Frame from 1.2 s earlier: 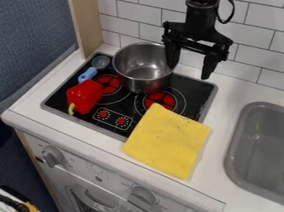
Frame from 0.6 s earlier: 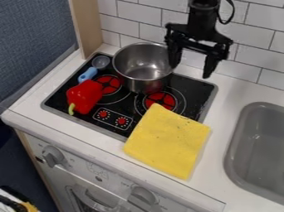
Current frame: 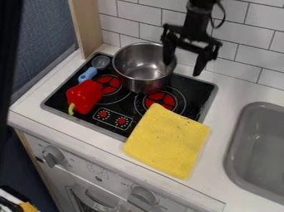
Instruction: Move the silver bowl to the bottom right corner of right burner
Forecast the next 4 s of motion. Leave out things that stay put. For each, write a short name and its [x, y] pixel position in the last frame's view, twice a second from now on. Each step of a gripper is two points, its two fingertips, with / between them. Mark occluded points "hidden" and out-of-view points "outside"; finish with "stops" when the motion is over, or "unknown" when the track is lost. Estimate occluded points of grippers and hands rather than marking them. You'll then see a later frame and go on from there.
silver bowl: [145, 68] [144, 68] [142, 66] [137, 65] [136, 82] [149, 112] [152, 127] [153, 128] [154, 129]
black robot gripper: [166, 65]/[195, 75] [157, 70]/[177, 78] [162, 66]/[171, 71] [162, 65]/[168, 70] [164, 90]/[170, 94] [175, 128]/[183, 133] [177, 145]/[183, 150] [169, 125]/[194, 137] [164, 113]/[201, 129]

